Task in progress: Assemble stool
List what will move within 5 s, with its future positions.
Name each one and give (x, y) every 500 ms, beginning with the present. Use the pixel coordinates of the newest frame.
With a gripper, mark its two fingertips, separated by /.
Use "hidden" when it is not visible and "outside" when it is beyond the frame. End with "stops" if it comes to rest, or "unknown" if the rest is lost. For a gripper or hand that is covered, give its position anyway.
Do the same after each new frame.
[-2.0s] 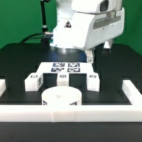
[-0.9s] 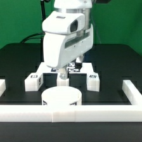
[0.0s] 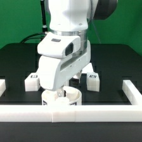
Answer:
round white stool seat: (62, 99) (62, 99) (71, 100) (64, 101) (79, 101) (99, 101) (113, 100) stops
gripper: (62, 96)/(74, 86) (62, 99)/(74, 88) (67, 94)/(69, 92) (68, 93)/(69, 93) (81, 94)/(81, 93) (104, 93)/(104, 93) (116, 92)/(117, 92) (115, 90)/(118, 86) (100, 78)/(108, 68) (86, 77)/(98, 68) (81, 77)/(102, 72)

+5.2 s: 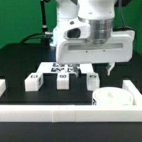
white stool leg: (93, 81) (93, 81) (93, 81) hidden hidden hidden (99, 61) (104, 61) (108, 63) (121, 66) (132, 67)
gripper: (81, 77)/(103, 76) (83, 78)/(106, 78) (81, 81)/(103, 81) (80, 80)/(101, 80) (87, 83)/(98, 83) (90, 72)/(101, 72) (93, 61)/(105, 60) (98, 59)/(111, 58) (100, 61)/(114, 60) (113, 62)/(127, 60) (124, 61)/(137, 60)

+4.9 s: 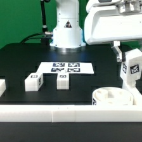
white stool leg: (132, 67) (133, 68) (134, 69) (131, 73) (128, 75) (128, 78) (128, 80) stops
gripper: (124, 61)/(138, 60) (127, 62)/(139, 61) (130, 62)/(141, 61) (129, 65)/(138, 65) (123, 68)/(133, 67) (124, 72)/(133, 72) (120, 72)/(137, 72) (121, 62)/(140, 62) (122, 62)/(141, 61) (122, 63)/(141, 60) (131, 66)/(139, 60)

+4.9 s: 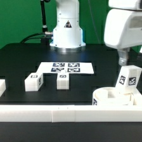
round white stool seat: (113, 100) (113, 100) (113, 100) (113, 100) (112, 100) (111, 99) (110, 99) (111, 98) (112, 98) (111, 96) (109, 91)
white stool leg: (128, 80) (128, 80) (128, 80) (128, 80) (128, 80) (127, 80) (127, 80) (126, 81) (125, 81) (124, 81) (124, 79)
gripper: (127, 65)/(140, 60) (135, 67)/(133, 60) (139, 71)/(124, 64) (135, 76)/(119, 67) (130, 74)/(122, 70) (124, 74)/(122, 69) (120, 73)/(127, 70) (118, 72)/(131, 71) (122, 72)/(135, 73) (127, 71)/(135, 74) (133, 71)/(132, 74)

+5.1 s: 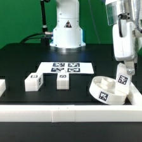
round white stool seat: (109, 91) (105, 93) (105, 93) (105, 93) (105, 93) (105, 93) (105, 93) (105, 93) (106, 93) (108, 94) (109, 94)
white stool leg: (123, 79) (115, 79) (115, 79) (115, 79) (115, 79) (115, 79) (115, 79) (115, 79) (116, 79) (121, 79) (123, 79)
gripper: (134, 71)/(132, 74) (132, 65)/(133, 70) (126, 66)/(140, 67) (123, 61)/outside (118, 64)/outside (117, 66)/(136, 60) (110, 73)/(128, 68) (107, 76)/(125, 71) (111, 75)/(121, 72) (116, 73)/(129, 73) (120, 73)/(131, 74)

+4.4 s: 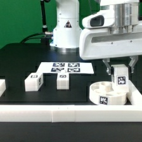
round white stool seat: (108, 94) (109, 94) (109, 93) (110, 93) (109, 92) (108, 91) (107, 90) stops
white stool leg: (120, 79) (123, 79) (125, 79) (128, 80) (126, 79) (125, 78) (123, 78) stops
gripper: (115, 74)/(128, 73) (119, 73)/(131, 74) (122, 72)/(130, 75) (128, 72)/(129, 75) (133, 72)/(127, 76) (119, 55)/(114, 58) (119, 55)/(113, 57) (102, 55)/(100, 57) (84, 58)/(84, 58) (77, 61)/(91, 62) (69, 62)/(92, 62)

